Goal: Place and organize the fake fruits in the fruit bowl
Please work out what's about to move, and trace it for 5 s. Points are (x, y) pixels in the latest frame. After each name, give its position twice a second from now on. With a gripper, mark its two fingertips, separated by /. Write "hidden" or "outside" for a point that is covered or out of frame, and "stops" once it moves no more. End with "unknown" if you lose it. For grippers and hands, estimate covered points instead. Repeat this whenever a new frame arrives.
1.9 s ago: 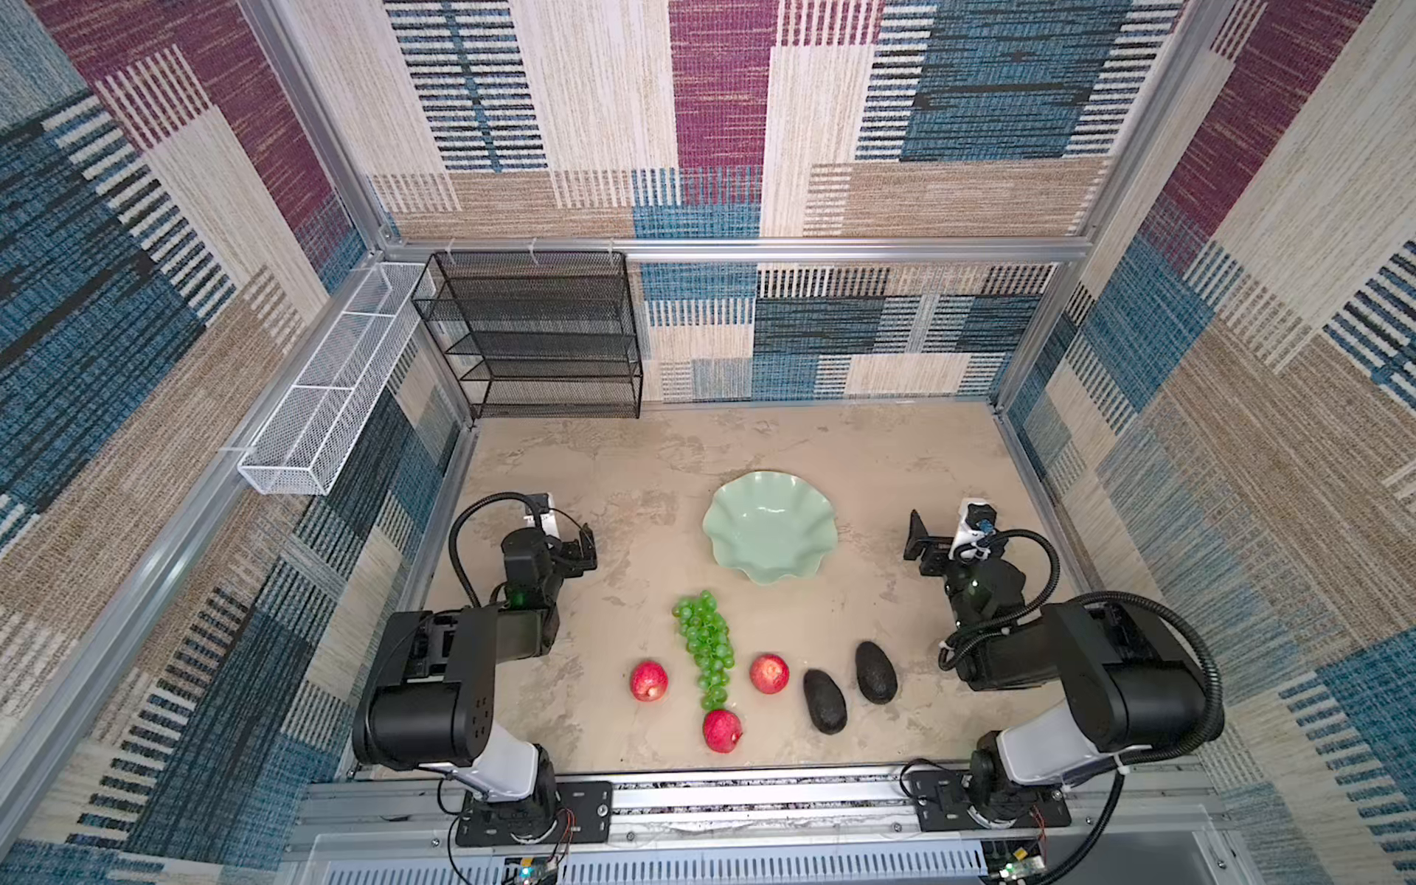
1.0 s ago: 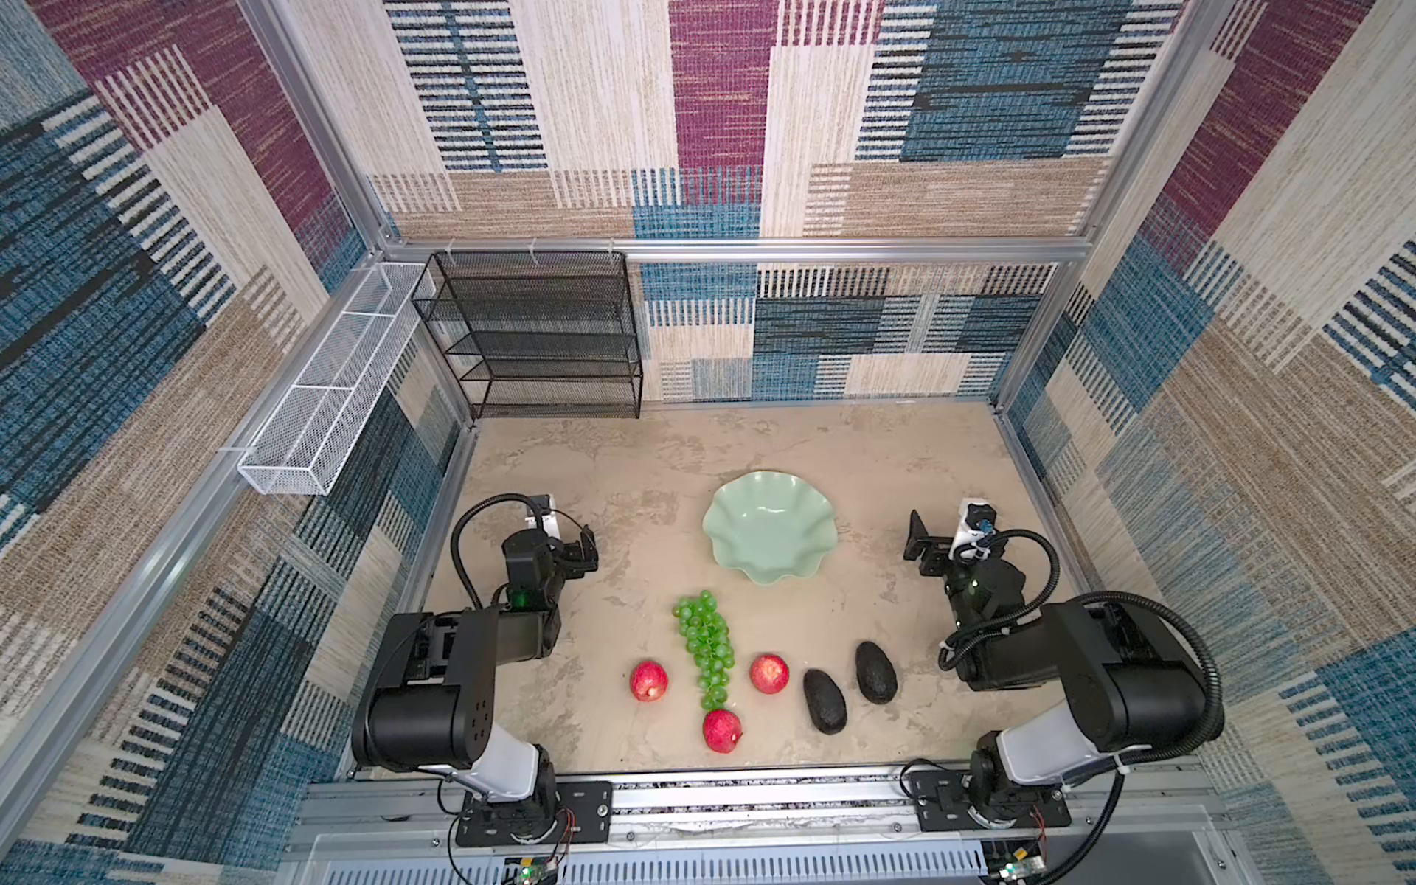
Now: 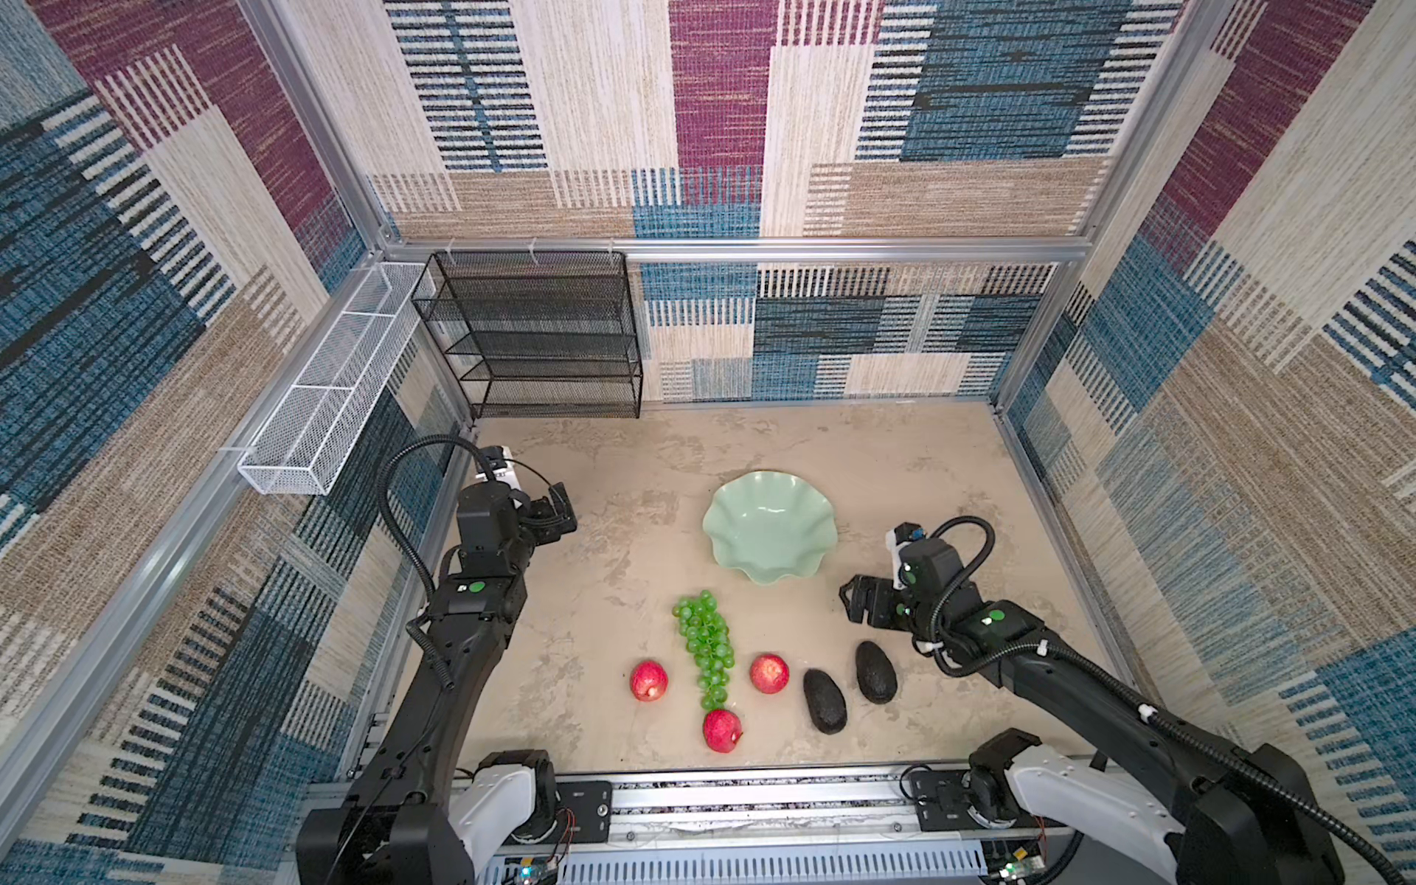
dark avocado: (876, 670) (876, 670) (846, 609) (763, 526) (743, 531) stops
red apple: (648, 679) (648, 679) (648, 679) (648, 679) (648, 679) (648, 680) (648, 681) (652, 672) (707, 575) (763, 507) (768, 504)
robot's left gripper: (501, 502)/(561, 487) (502, 504)/(562, 489) (504, 506)/(564, 491) (507, 506)/(566, 491) (524, 534)/(574, 517) (592, 605)/(638, 587) (614, 665)/(663, 650) (632, 678)/(665, 670) (708, 545)/(737, 542) (766, 486)/(793, 486) (754, 508)/(781, 508)
robot's right gripper: (842, 591)/(890, 598) (843, 648)/(889, 659) (832, 591)/(862, 596) (737, 504)/(764, 501) (728, 523)/(755, 519) (729, 513)/(769, 509) (772, 477)/(826, 476) (792, 498)/(846, 499) (821, 519)/(875, 524) (843, 537)/(898, 547) (844, 550)/(899, 559)

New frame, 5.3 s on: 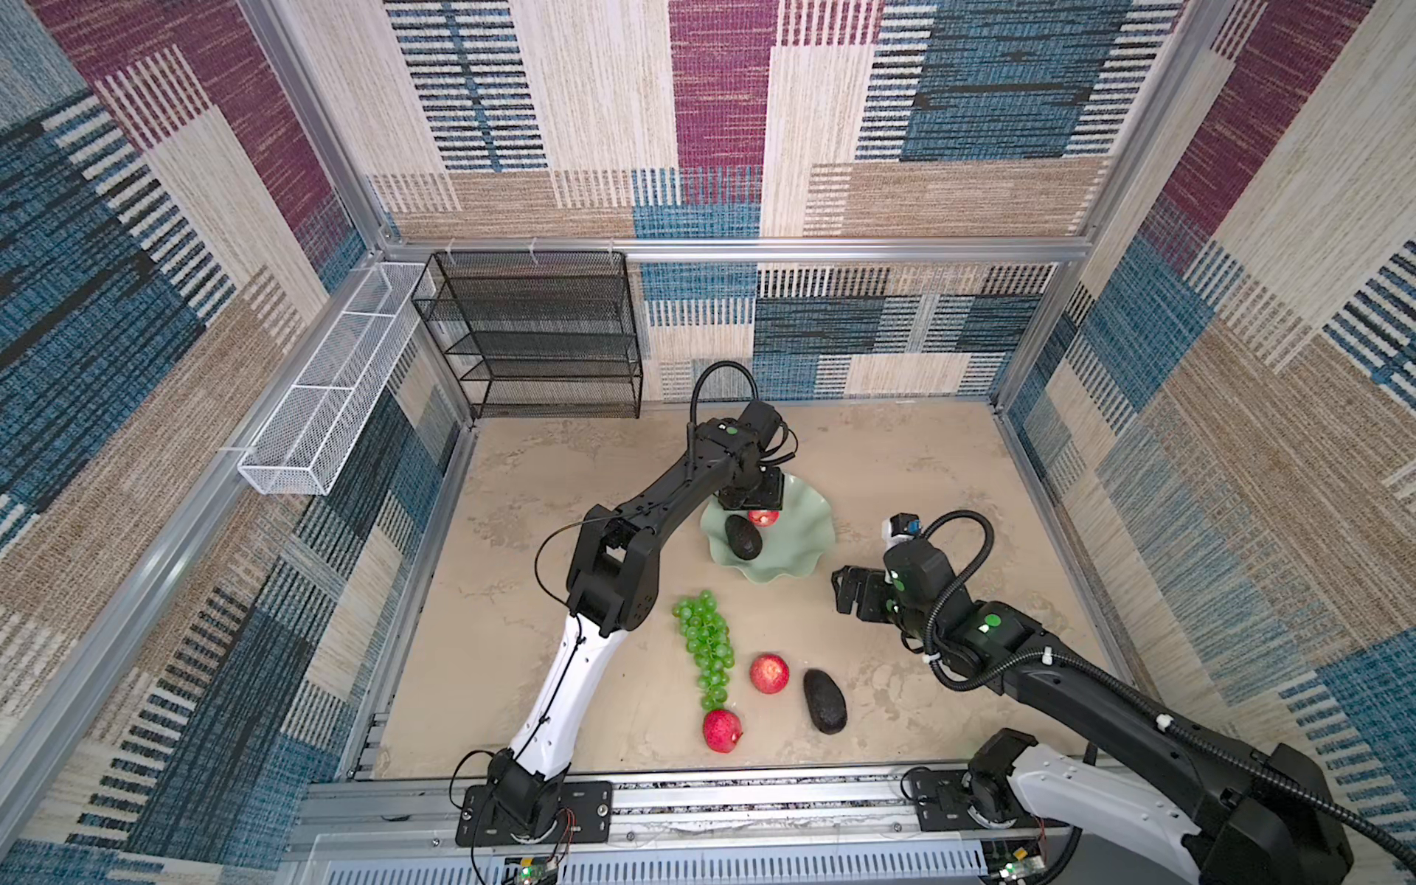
dark avocado: (825, 701) (824, 697) (822, 671) (812, 531) (782, 537) (775, 550) stops
red apple: (721, 730) (721, 730) (721, 730) (721, 730) (721, 730) (721, 730) (721, 730) (721, 730) (717, 729) (731, 673) (777, 551)
robot's left gripper: (750, 506)/(780, 506) (740, 484)/(774, 481) (653, 482)/(690, 474) (621, 571)/(656, 559) (605, 629)/(641, 614) (629, 649)/(664, 637) (669, 674)/(709, 673) (681, 713)/(725, 723) (695, 725)/(730, 735) (710, 676)/(739, 684) (777, 521)/(804, 525)
robot's right gripper: (833, 577)/(886, 583) (792, 689)/(844, 681) (801, 663)/(831, 662) (799, 521)/(828, 521) (761, 534)/(788, 531) (752, 530)/(791, 526) (783, 505)/(837, 502) (809, 536)/(864, 537) (823, 541)/(877, 545) (827, 550)/(882, 556) (839, 563)/(893, 570)

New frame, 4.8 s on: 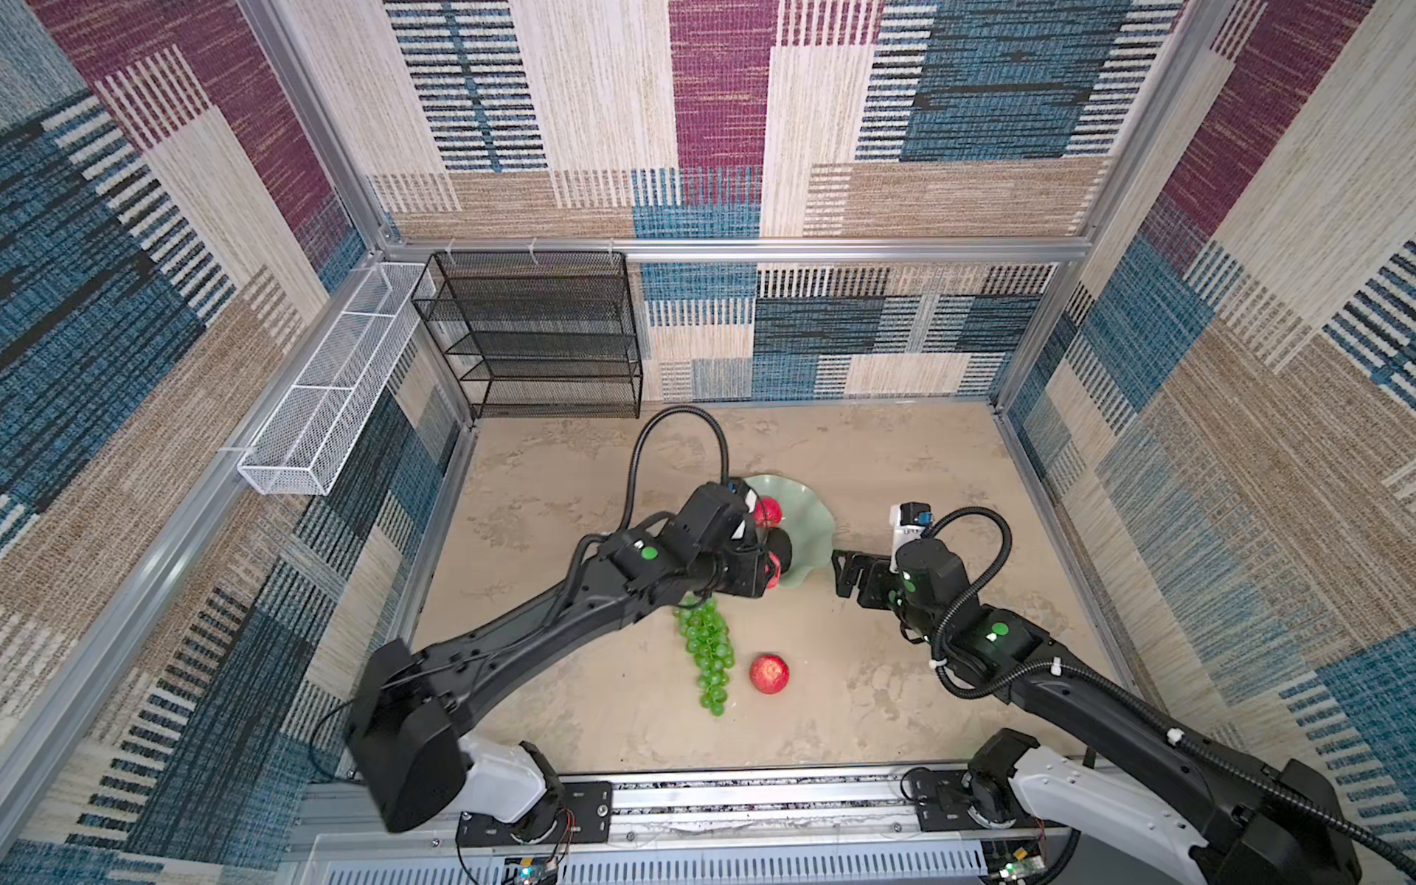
red apple: (761, 573) (801, 518) (799, 527) stops
red-yellow apple: (768, 673) (768, 673) (768, 673) (768, 673) (768, 673) hidden hidden hidden hidden (794, 502) (794, 502)
robot's left gripper: (745, 566)/(774, 570) (788, 513)/(814, 517) (785, 524)/(815, 529) (758, 482)/(793, 485) (611, 507)/(652, 498) (581, 531)/(622, 518) (583, 558)/(622, 543) (587, 592)/(625, 575) (618, 618)/(653, 601) (666, 631)/(705, 622) (690, 625)/(727, 617)
robot's right gripper: (834, 555)/(888, 561) (841, 565)/(895, 573) (838, 568)/(892, 575) (819, 580)/(870, 581) (741, 667)/(787, 651) (760, 657)/(789, 651) (813, 510)/(842, 512) (780, 494)/(806, 492) (777, 496)/(809, 493) (787, 472)/(839, 469) (828, 524)/(880, 526)

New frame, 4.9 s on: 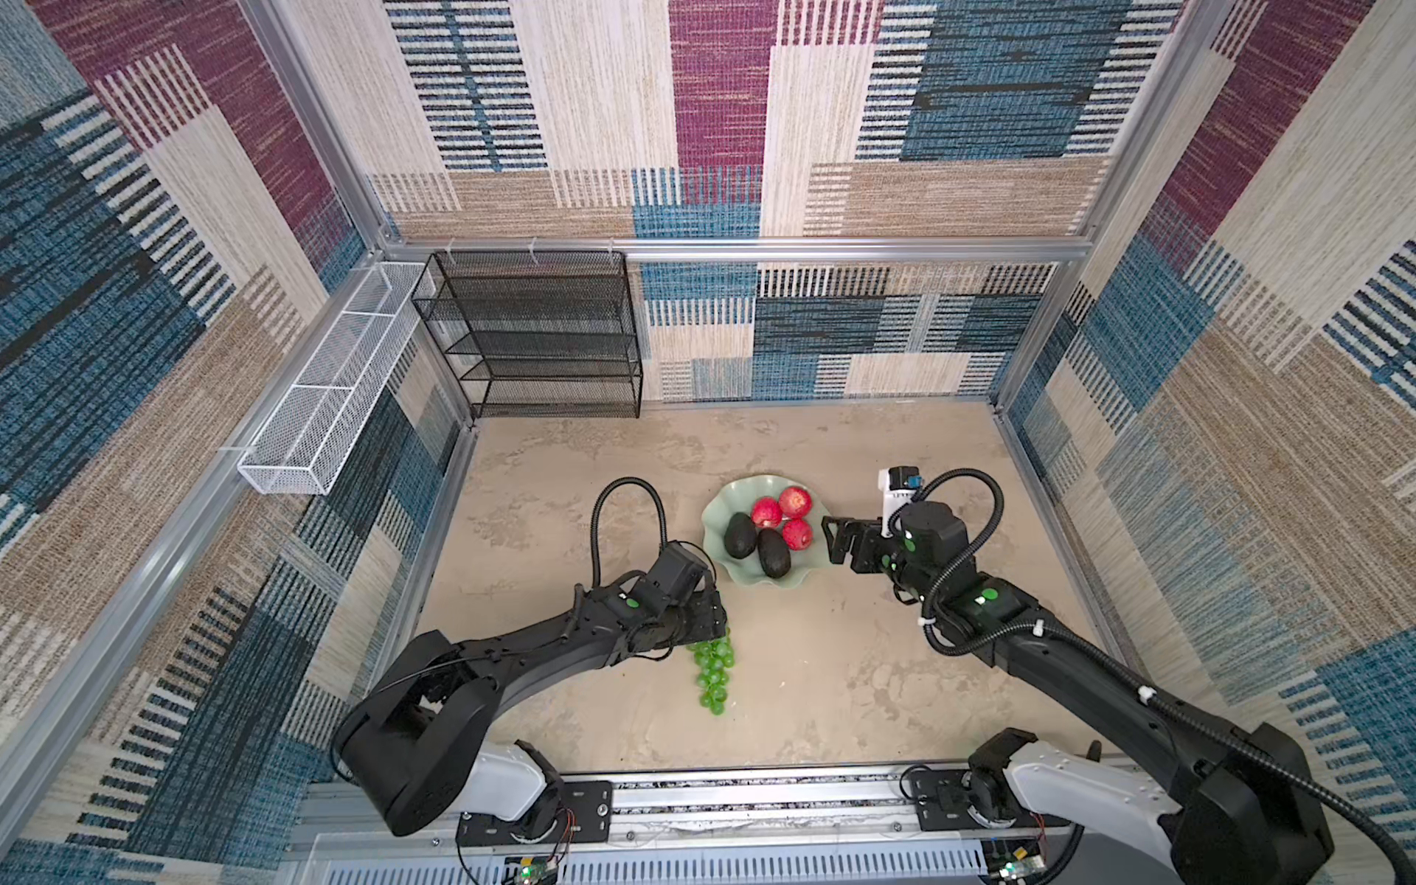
green grape bunch: (706, 646) (712, 648) (712, 646) (712, 646) (710, 642) (706, 579) (754, 524) stops
robot's left gripper: (685, 626)/(725, 618) (692, 626)/(715, 623) (669, 612)/(711, 609) (682, 628)/(733, 624) (702, 633)/(722, 631) (699, 571)/(720, 570) (756, 505)/(775, 507) (753, 514)/(790, 514) (710, 500)/(764, 503) (562, 545)/(623, 543) (522, 562)/(581, 554)
robot's right gripper: (824, 521)/(876, 522) (840, 525)/(893, 530) (839, 529)/(892, 533) (845, 535)/(898, 540) (846, 534)/(899, 540) (846, 534)/(898, 540) (855, 535)/(906, 543) (859, 547)/(911, 556) (859, 544)/(911, 553) (892, 521)/(951, 531) (925, 520)/(984, 534)

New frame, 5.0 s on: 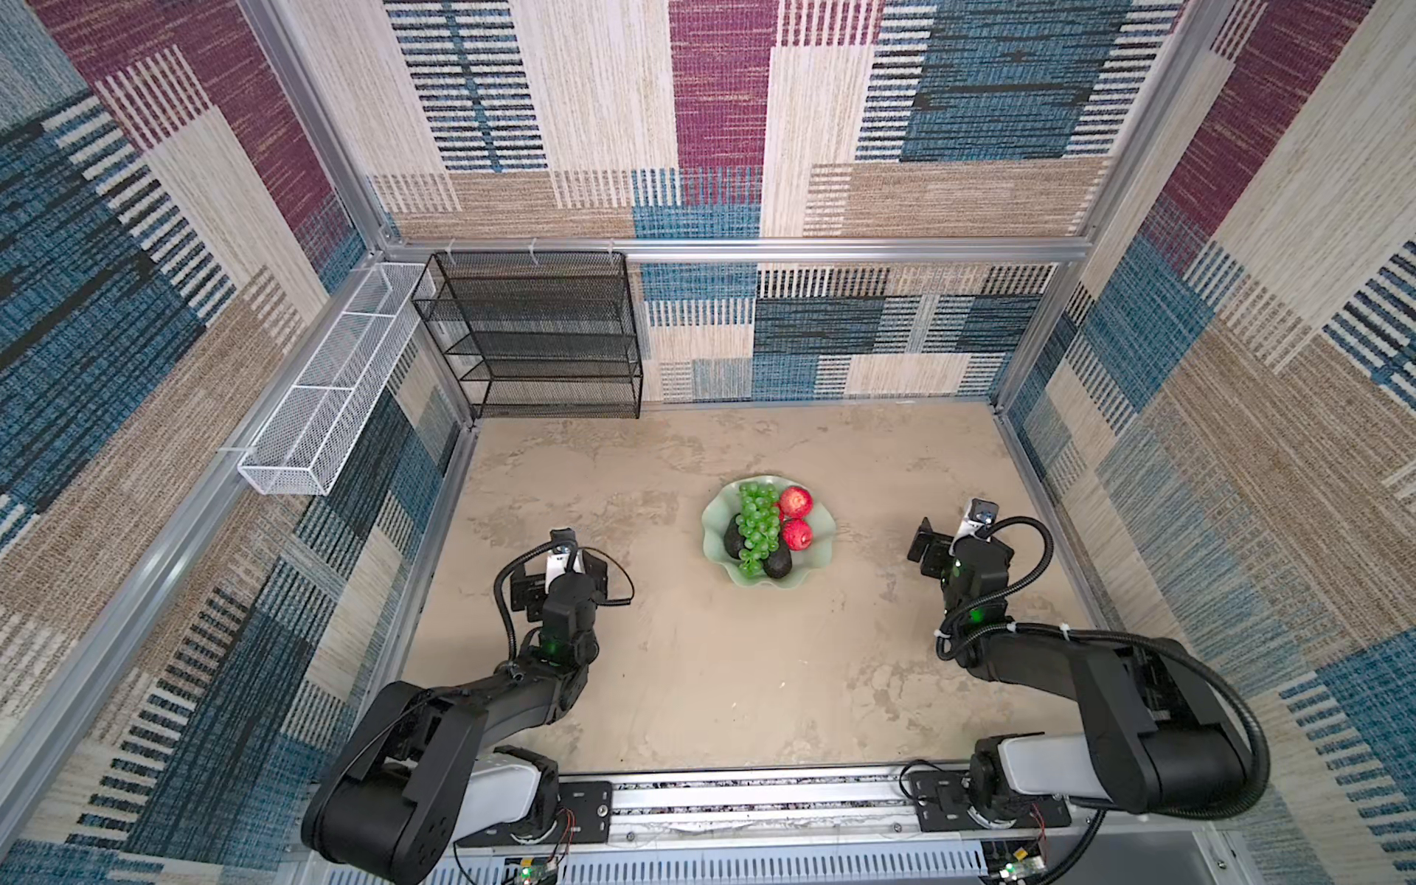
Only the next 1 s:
robot's left gripper: (522, 562)/(581, 554) (517, 549)/(574, 541) (518, 535)/(573, 526)

